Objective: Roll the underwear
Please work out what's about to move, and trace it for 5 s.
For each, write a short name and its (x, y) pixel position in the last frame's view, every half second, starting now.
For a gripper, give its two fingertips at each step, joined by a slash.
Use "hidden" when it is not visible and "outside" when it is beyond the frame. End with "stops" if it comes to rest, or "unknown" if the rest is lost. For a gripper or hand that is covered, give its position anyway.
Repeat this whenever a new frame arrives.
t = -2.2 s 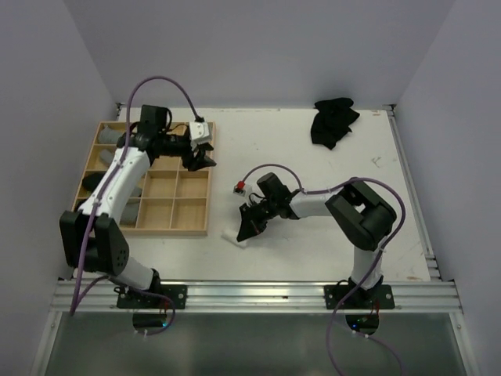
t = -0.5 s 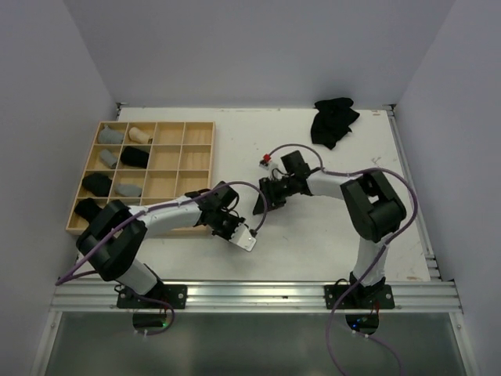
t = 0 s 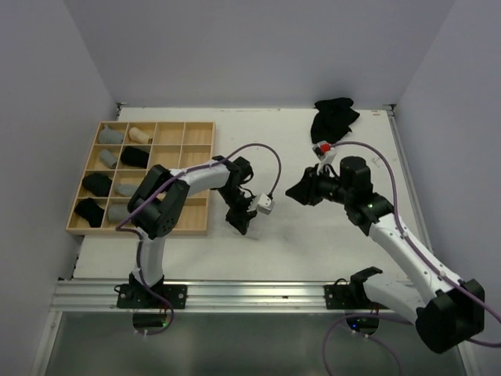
rolled white underwear: (247, 233) (246, 234) (242, 233) (237, 231) (232, 229) (228, 229) hidden hidden hidden hidden (205, 150)
robot's left gripper: (246, 232)/(245, 234) (246, 234)/(246, 235) (246, 235)/(245, 237) (245, 234)/(244, 237) (235, 194)/(236, 203) (205, 179)/(208, 196) (226, 218)/(222, 236) (230, 223)/(226, 237) (234, 228)/(234, 231) (238, 226)/(237, 228) (223, 146)/(225, 148)
robot's right gripper: (286, 192)/(290, 190) (270, 236)/(276, 231) (249, 242)/(254, 231) (248, 236)/(249, 233) (236, 234)/(237, 231) (232, 232)/(234, 229) (230, 232)/(231, 230) (230, 232)/(231, 230) (238, 228)/(242, 224) (274, 186)/(282, 183) (282, 191)/(291, 188)

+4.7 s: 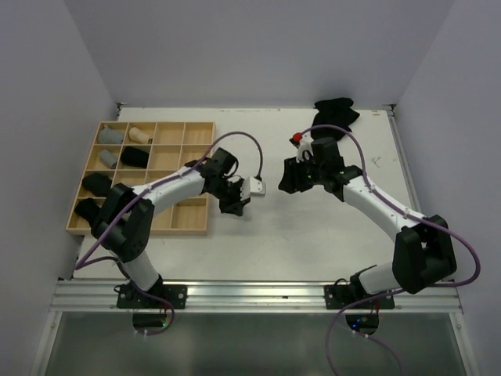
rolled white underwear: (239, 212) (182, 107) (164, 115) (170, 124) (169, 130) (169, 134) stops
black underwear: (333, 122) (333, 122) (333, 122) (333, 122) (333, 122) (333, 122) (333, 122) (333, 122) (327, 135) (303, 179) (280, 220)
robot's left gripper: (242, 211)/(242, 214) (182, 107)/(184, 108) (164, 116)/(166, 117) (180, 127)/(181, 128) (170, 131)/(171, 133) (170, 133)/(175, 138) (161, 116)/(174, 129) (144, 74)/(167, 91) (156, 111)/(176, 126) (194, 135)/(205, 151) (237, 172)/(241, 185)
robot's right gripper: (279, 187)/(288, 183) (283, 192)/(292, 189) (285, 198)/(294, 195) (285, 199)/(294, 196) (285, 199)/(295, 196) (284, 202)/(296, 199) (285, 185)/(304, 182) (303, 128)/(325, 131) (313, 141)/(316, 142) (265, 211)/(285, 207) (300, 212)/(316, 215)

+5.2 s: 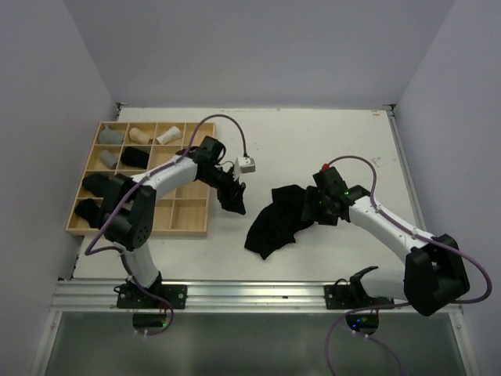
black underwear: (279, 220) (279, 220) (279, 219) (289, 215) (298, 211) (301, 209) (300, 207) (300, 207) (294, 200) stops
robot's left gripper: (243, 199)/(245, 212) (245, 230)/(243, 249) (256, 244)/(254, 260) (245, 222)/(245, 222) (252, 211)/(253, 223) (274, 210)/(274, 225) (276, 207)/(279, 220) (285, 206)/(285, 206) (257, 173)/(264, 179) (253, 203)/(259, 209) (257, 210)/(265, 218)
robot's right gripper: (303, 218)/(318, 221) (304, 222)/(308, 223) (300, 219)/(300, 219) (311, 204)/(311, 204) (309, 212)/(309, 212) (305, 178)/(305, 178) (324, 201)/(324, 201) (328, 206)/(328, 206) (328, 213)/(328, 213) stops

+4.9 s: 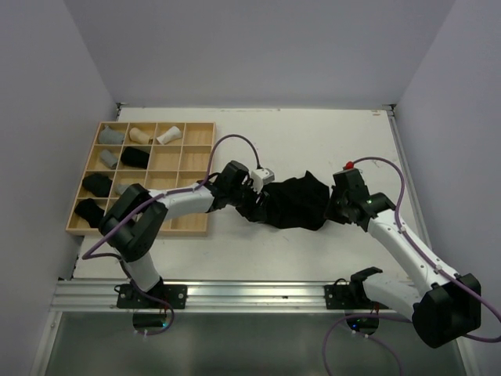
black underwear: (294, 201) (297, 207) (302, 159) (290, 157) (283, 186) (283, 186) (283, 185) (280, 185) (268, 183) (260, 183) (259, 183)
robot's left gripper: (258, 211)/(266, 218) (262, 216)/(263, 216) (270, 146)/(270, 146) (248, 185)/(252, 189) (243, 192)/(247, 203) (263, 197)/(265, 214) (261, 202)/(261, 203) (249, 159)/(249, 159) (237, 178)/(237, 178) (238, 172)/(238, 172) (237, 172)/(237, 172)
robot's right gripper: (327, 215)/(327, 215) (328, 227)/(329, 227) (346, 160)/(346, 160) (312, 171)/(327, 170) (316, 210)/(322, 211) (307, 212)/(320, 218) (308, 210)/(320, 215) (313, 198)/(327, 201) (294, 204)/(304, 204) (270, 203)/(284, 199) (279, 195)/(279, 195)

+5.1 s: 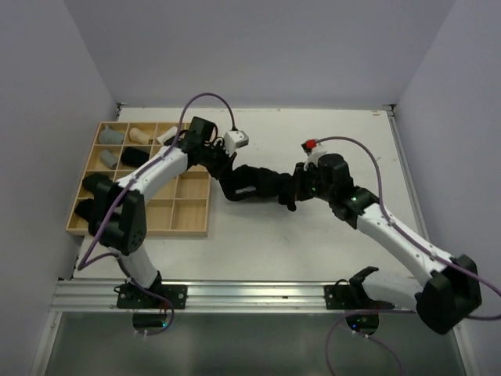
black underwear: (258, 183) (265, 211) (268, 172) (268, 172) (271, 180) (286, 220) (285, 221) (278, 226) stops
robot's left gripper: (232, 175)/(232, 175) (231, 182)/(231, 182) (242, 141)/(253, 145) (226, 143)/(241, 157) (222, 141)/(235, 156) (234, 165)/(238, 176) (246, 190)/(246, 191) (226, 204)/(231, 217) (235, 200)/(235, 217) stops
robot's right gripper: (284, 187)/(284, 187) (297, 211)/(298, 211) (313, 167)/(321, 172) (273, 181)/(278, 181) (273, 199)/(276, 199) (293, 228)/(294, 228) (304, 217)/(314, 216) (308, 218)/(315, 217) (304, 221)/(310, 218) (301, 226)/(306, 224) (308, 224)/(308, 224)

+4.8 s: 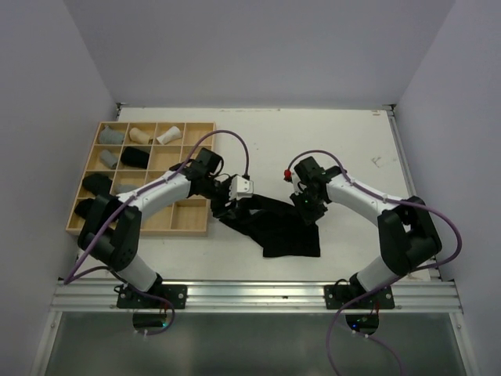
black underwear: (278, 226) (278, 226) (278, 226) (275, 224) (265, 214) (257, 204) (257, 204) (257, 204) (258, 202) (260, 200) (261, 199)
robot's left gripper: (236, 201)/(236, 217) (234, 210)/(232, 226) (242, 195)/(241, 216) (244, 197)/(244, 197) (236, 173)/(236, 173) (236, 182)/(236, 182) stops
robot's right gripper: (305, 225)/(307, 224) (308, 223)/(308, 223) (309, 220)/(309, 220) (316, 214)/(316, 214) (317, 194)/(320, 194) (291, 201)/(293, 198) (282, 207)/(287, 201) (281, 210)/(283, 207) (280, 206)/(286, 201) (278, 201)/(287, 195) (284, 200)/(286, 198)

